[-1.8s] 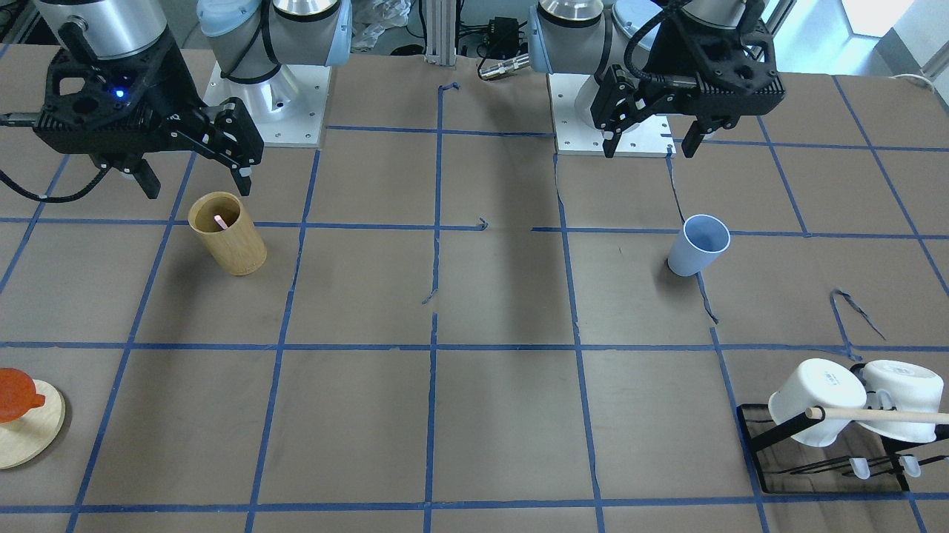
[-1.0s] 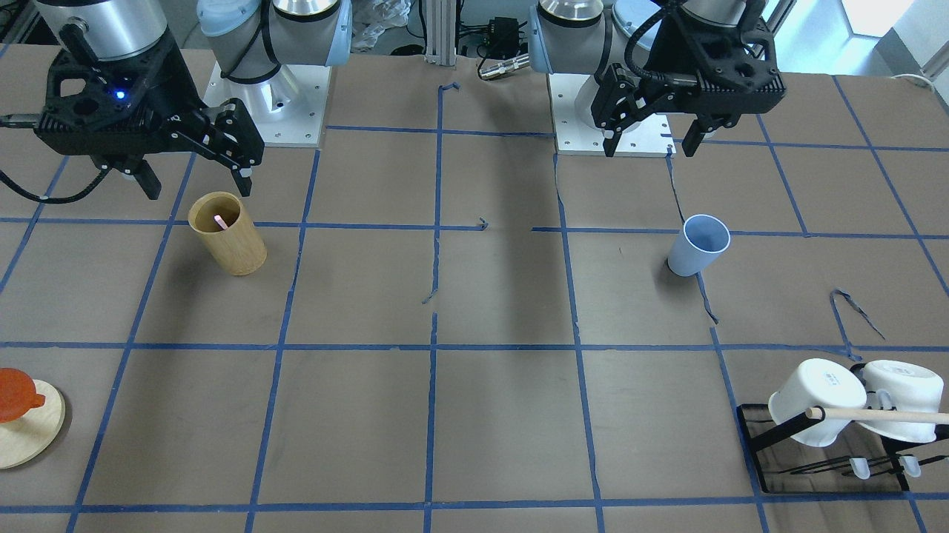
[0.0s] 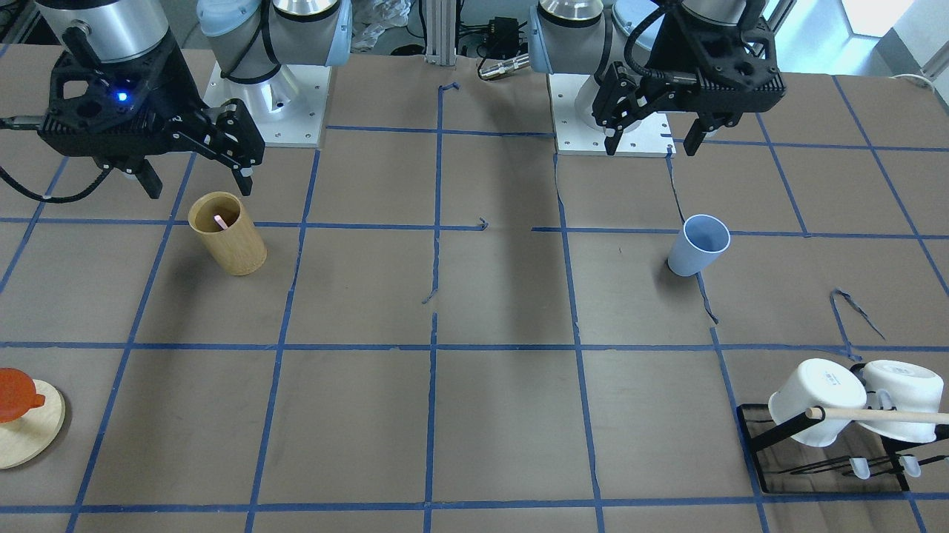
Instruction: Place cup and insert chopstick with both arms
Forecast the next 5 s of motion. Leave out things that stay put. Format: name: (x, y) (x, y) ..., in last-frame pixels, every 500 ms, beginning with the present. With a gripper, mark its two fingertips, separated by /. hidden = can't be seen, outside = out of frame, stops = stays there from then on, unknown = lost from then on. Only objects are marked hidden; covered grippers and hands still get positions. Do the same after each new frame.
robot's left gripper: (684, 151)/(612, 151) (686, 152)/(614, 152) (685, 152)/(614, 152) (686, 151)/(614, 151) (687, 152)/(615, 152) (692, 155)/(620, 153) (708, 171)/(641, 167) (716, 192)/(658, 188) (716, 224)/(663, 219) (713, 231)/(663, 228) (696, 234)/(665, 232)
robot's right gripper: (245, 190)/(162, 193) (246, 190)/(163, 193) (247, 191)/(165, 193) (256, 190)/(178, 199) (259, 199)/(187, 216) (267, 210)/(200, 223) (254, 206)/(190, 220) (250, 207)/(192, 221) (239, 215)/(194, 230) (244, 216)/(199, 232) (236, 221)/(205, 232)

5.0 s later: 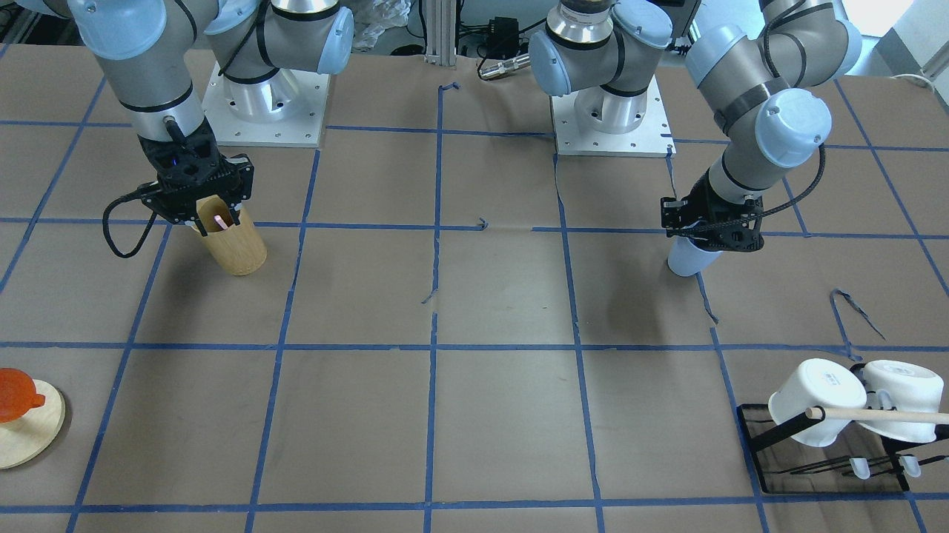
light blue cup: (698, 244) (703, 250) (688, 258) (633, 272) (577, 287) (517, 299) (457, 310) (431, 315) stops
pink chopstick: (231, 238) (229, 238) (225, 234) (219, 220) (213, 207) (207, 209) (201, 211) (204, 223) (213, 243) (250, 262) (304, 282)
robot's left gripper: (694, 234)/(666, 232) (680, 237)/(678, 236) (682, 244)/(680, 245) (625, 259)/(623, 260) (558, 278)/(555, 280) (477, 316)/(475, 318) (423, 321)/(420, 322) (415, 317)/(412, 319) (441, 309)/(405, 328) (523, 280)/(459, 286) (609, 197)/(538, 187)
robot's right gripper: (235, 221)/(205, 232) (225, 225)/(210, 230) (220, 224)/(214, 226) (216, 218)/(210, 220) (201, 195)/(195, 197) (190, 182)/(183, 183) (183, 192)/(176, 194) (180, 216)/(173, 217) (191, 229)/(183, 231) (233, 256)/(225, 258) (295, 270)/(287, 272)

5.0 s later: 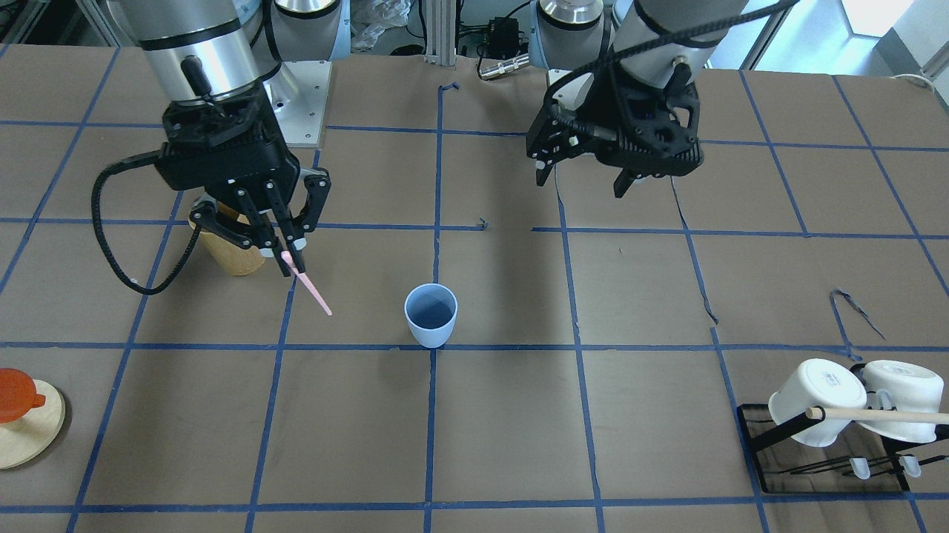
pink chopstick: (307, 283) (369, 286) (414, 292) (424, 300) (433, 308) (432, 314) (430, 320) (424, 323) (417, 324) stops
robot's left gripper: (612, 193)/(541, 183) (646, 177)/(575, 166) (671, 188)/(598, 181) (673, 191)/(600, 184) (675, 190)/(601, 184) (676, 190)/(603, 183) (677, 188)/(603, 182) stops
robot's right gripper: (301, 270)/(293, 272) (391, 275)/(384, 277) (417, 277)/(410, 279) (432, 294)/(426, 297) (436, 298)/(430, 301) (438, 299)/(432, 301) (445, 295)/(423, 303) (459, 286)/(404, 307) (422, 260)/(347, 277) (362, 238)/(284, 249) (330, 215)/(252, 221)

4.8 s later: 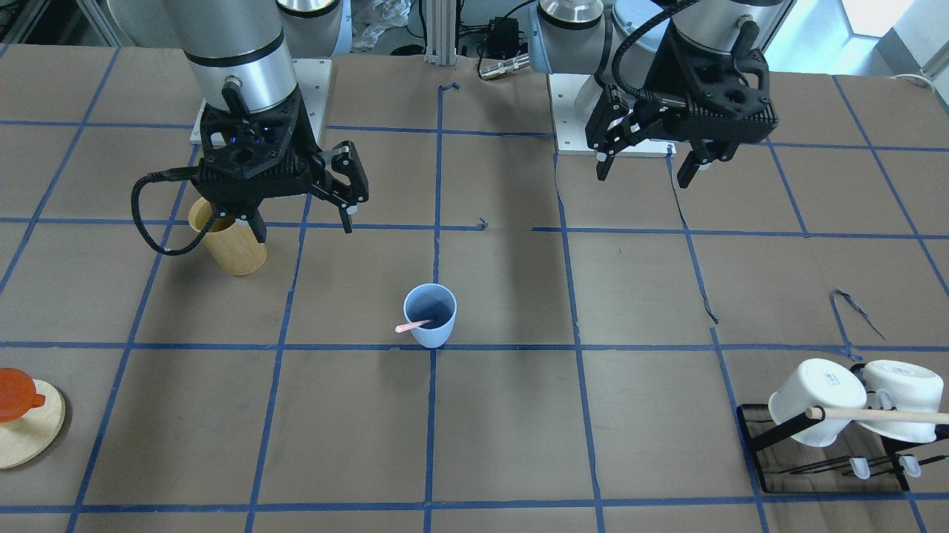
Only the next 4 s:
robot's right gripper: (345, 228)/(267, 236) (310, 201)/(233, 204) (284, 192)/(207, 193) (270, 195)/(192, 196) (256, 195)/(177, 196) stops

